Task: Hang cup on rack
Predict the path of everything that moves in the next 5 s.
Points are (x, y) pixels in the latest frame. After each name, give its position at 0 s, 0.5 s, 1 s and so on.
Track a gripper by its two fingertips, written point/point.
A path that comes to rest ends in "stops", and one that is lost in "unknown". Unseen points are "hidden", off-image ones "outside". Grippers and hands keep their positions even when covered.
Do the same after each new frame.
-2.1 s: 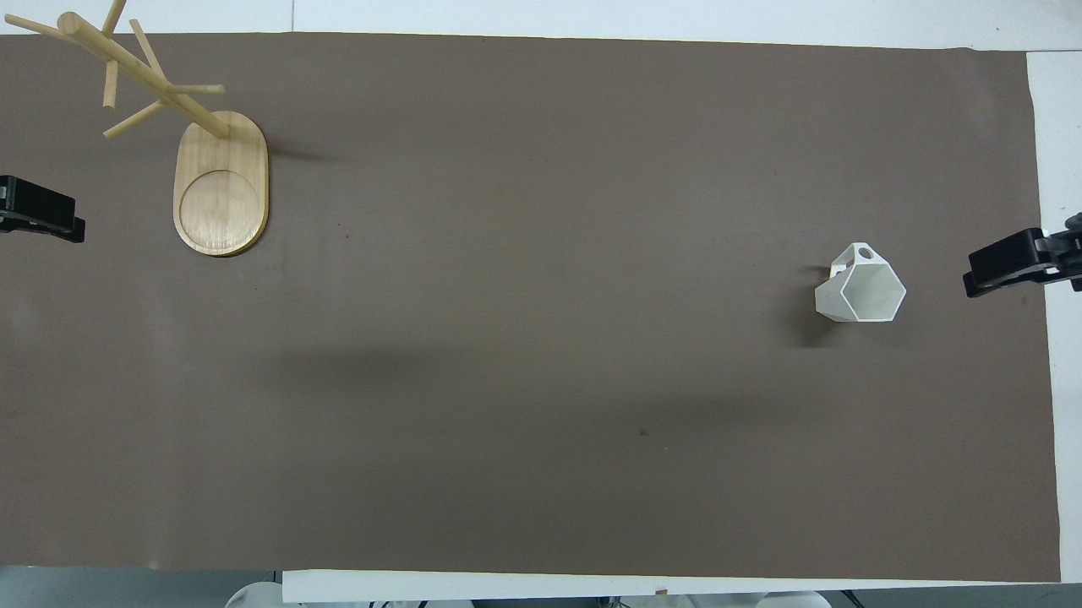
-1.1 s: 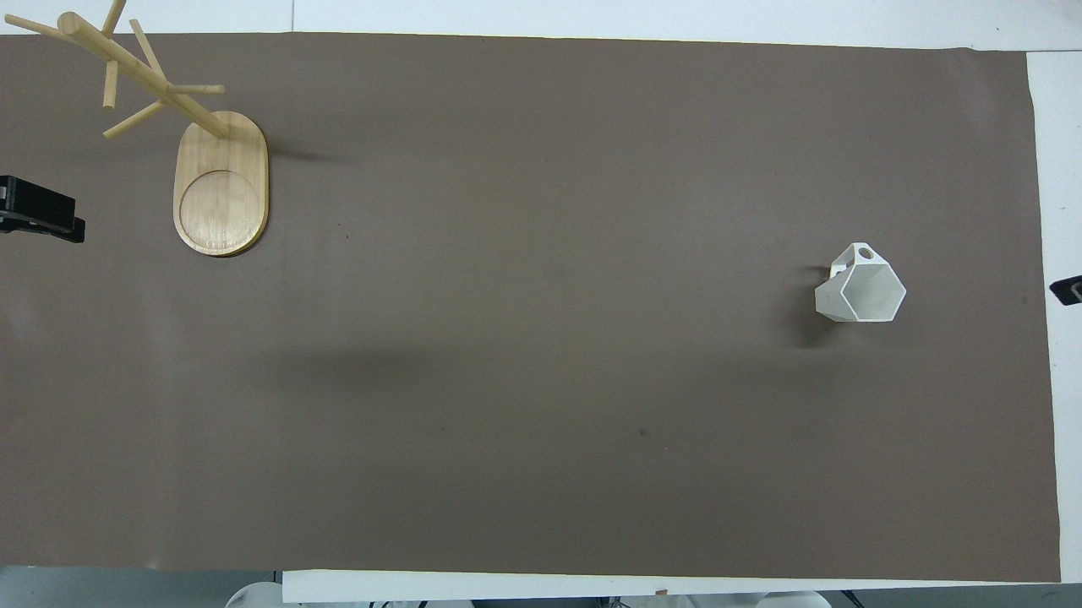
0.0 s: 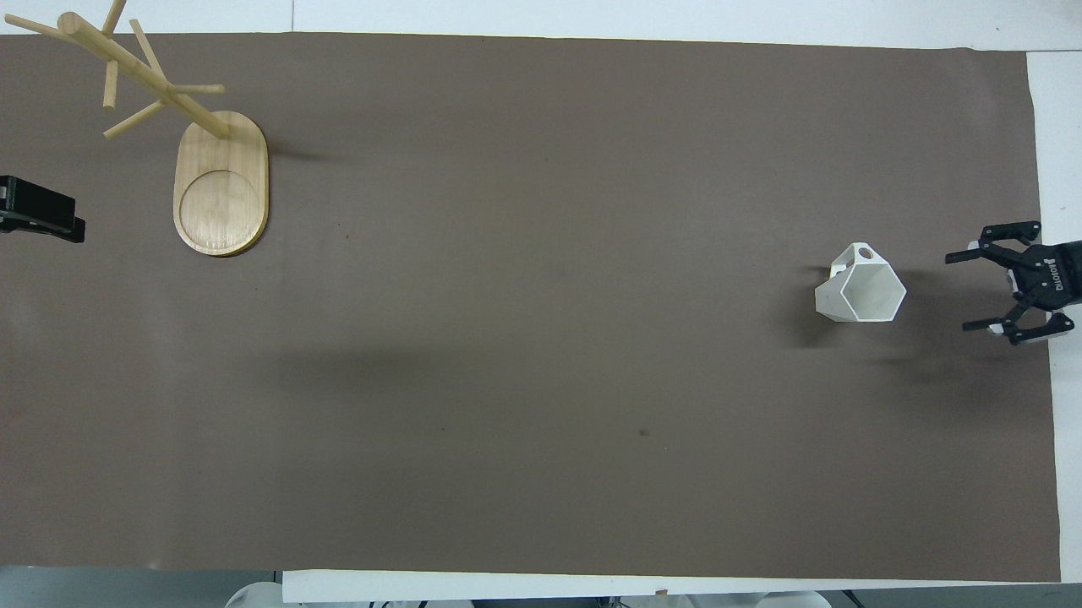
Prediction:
white hexagonal cup: (861, 285) (861, 285) (861, 285) (861, 285) (861, 285) (860, 285) (836, 277) (734, 219) (602, 189) (495, 191) (434, 203)
robot's left gripper: (72, 230)/outside (72, 230)/outside (72, 230)/outside (72, 230)/outside (72, 230)/outside (72, 230)/outside (72, 230)/outside (72, 230)/outside (75, 230)/outside (211, 221)/(114, 223) (369, 234)/(283, 240)
robot's right gripper: (940, 262)/(958, 324) (885, 270)/(902, 330) (878, 260)/(889, 320) (866, 258)/(876, 318) (853, 265)/(862, 325) (835, 268)/(844, 327) (811, 271)/(821, 319) (714, 208)/(722, 259) (572, 177)/(570, 228) (486, 174)/(474, 226) (431, 187)/(412, 241)

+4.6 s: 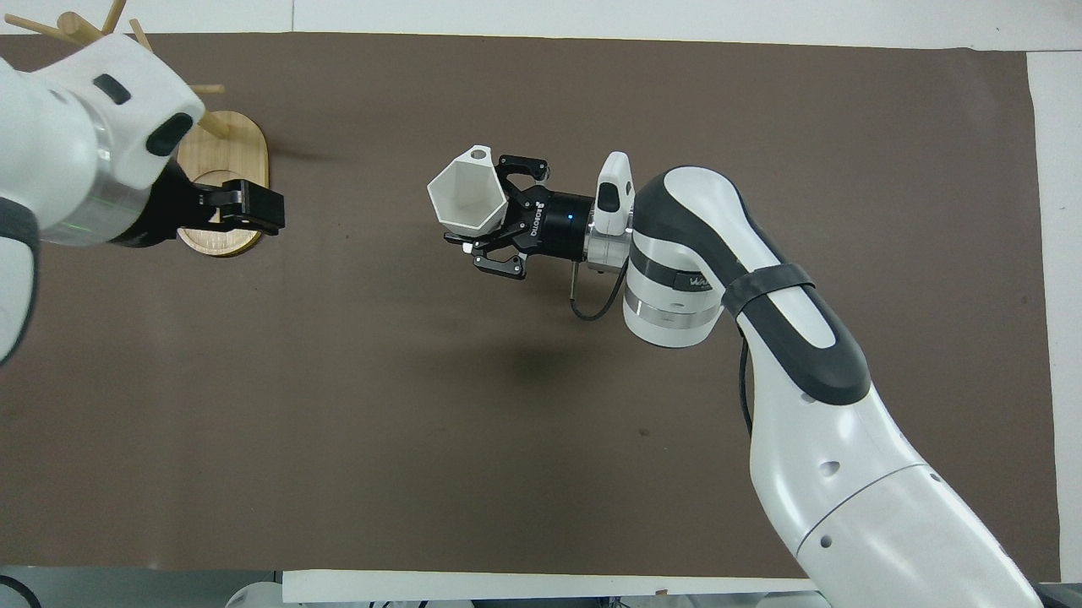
white hexagonal cup: (467, 193) (421, 208) (423, 211) (424, 215) (424, 214) (423, 208) (403, 191) (345, 164) (298, 155) (276, 164) (266, 155)
robot's left gripper: (263, 222)/(168, 226) (393, 236)/(308, 243) (411, 230)/(331, 237) (414, 222)/(359, 227) (395, 216)/(385, 217) (387, 210)/(383, 211) (376, 200)/(372, 201) (285, 167)/(281, 168) (257, 186)/(255, 188) (234, 190)/(232, 192) (225, 184)/(223, 186)
robot's right gripper: (460, 180)/(447, 233) (416, 197)/(396, 252) (419, 200)/(399, 254) (423, 200)/(402, 254) (425, 197)/(404, 251) (442, 187)/(415, 253) (592, 176)/(571, 242) (792, 201)/(788, 269) (925, 226)/(930, 295) (1008, 255)/(979, 320) (1070, 286)/(991, 320)

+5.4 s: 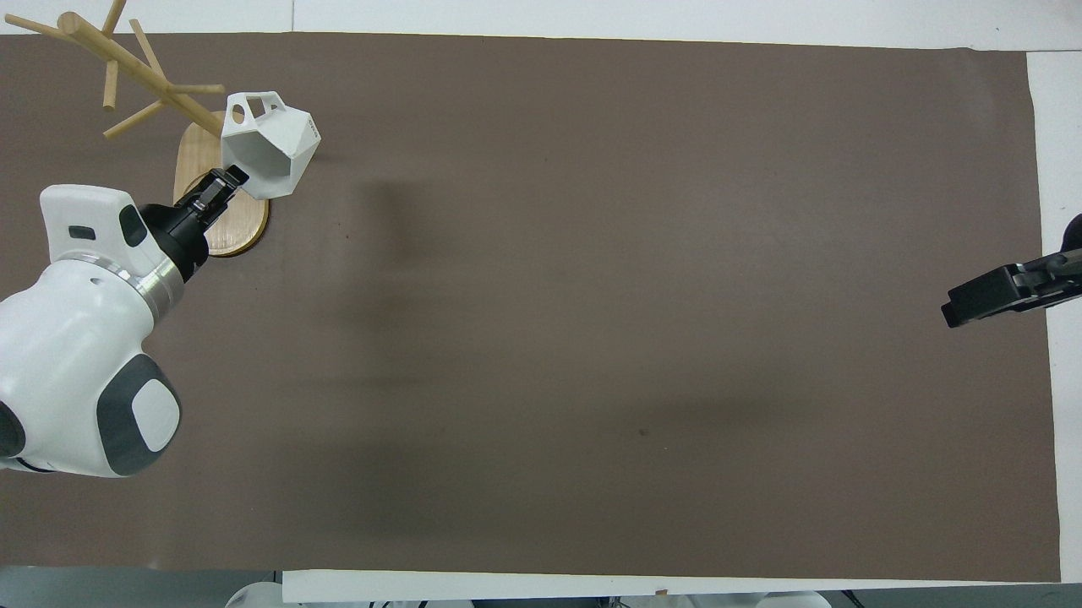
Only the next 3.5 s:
white hexagonal cup: (270, 145) (264, 140) (245, 123) (235, 117) (223, 119) (217, 121) (213, 113) (214, 112)
robot's left gripper: (236, 172)/(235, 174) (233, 168)/(232, 169) (218, 152)/(216, 154) (207, 144)/(205, 146) (193, 146)/(192, 148) (185, 142)/(178, 155) (184, 139)/(171, 161) (177, 193)/(137, 233)
robot's right gripper: (1040, 297)/(951, 315) (1053, 302)/(963, 308) (1054, 303)/(963, 308) (1070, 305)/(978, 310) stops

